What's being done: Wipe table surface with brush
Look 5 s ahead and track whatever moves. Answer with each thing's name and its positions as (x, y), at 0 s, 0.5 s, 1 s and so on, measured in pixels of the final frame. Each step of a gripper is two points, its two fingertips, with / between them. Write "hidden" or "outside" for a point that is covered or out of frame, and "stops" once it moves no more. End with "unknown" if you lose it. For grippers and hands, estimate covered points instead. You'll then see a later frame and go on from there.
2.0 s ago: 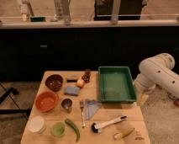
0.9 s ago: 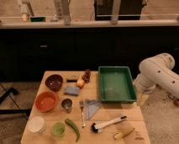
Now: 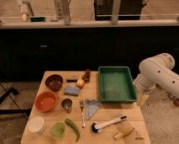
robot's right gripper: (139, 105)/(134, 84) (139, 105)/(134, 84) (134, 106)/(129, 86) (128, 110)/(124, 89) (130, 116)/(123, 94) (131, 119)/(121, 98) (129, 124)/(118, 103) (126, 127)/(114, 107) (122, 126)/(113, 112) (121, 127)/(113, 112) (120, 128)/(112, 113)

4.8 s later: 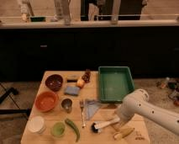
white dish brush: (108, 124) (108, 124) (108, 124) (108, 125) (109, 126) (108, 124) (108, 123) (108, 121) (111, 118) (109, 117) (109, 117)
robot's right gripper: (120, 127)/(112, 113) (119, 128)/(111, 114) (120, 129)/(112, 115) (118, 125)/(114, 119) (117, 123)/(116, 121) (116, 120)/(116, 119) (117, 117)/(116, 115) (119, 116)/(118, 115) (121, 114)/(120, 113) (122, 109)/(121, 108) (115, 114)/(114, 113)

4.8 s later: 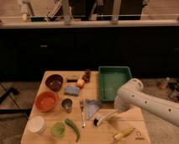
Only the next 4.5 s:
white dish brush: (107, 116) (111, 119) (113, 120) (115, 117) (100, 122) (100, 122) (111, 119) (111, 122) (105, 126) (103, 122)
robot's right gripper: (117, 111)/(116, 110) (116, 117)/(116, 116) (128, 112)/(127, 111) (125, 111)/(124, 110) (110, 115)/(109, 114) (109, 115)/(108, 115) (123, 112)/(122, 111) (123, 115)/(122, 114) (116, 118)/(115, 117) (113, 114)/(112, 114)

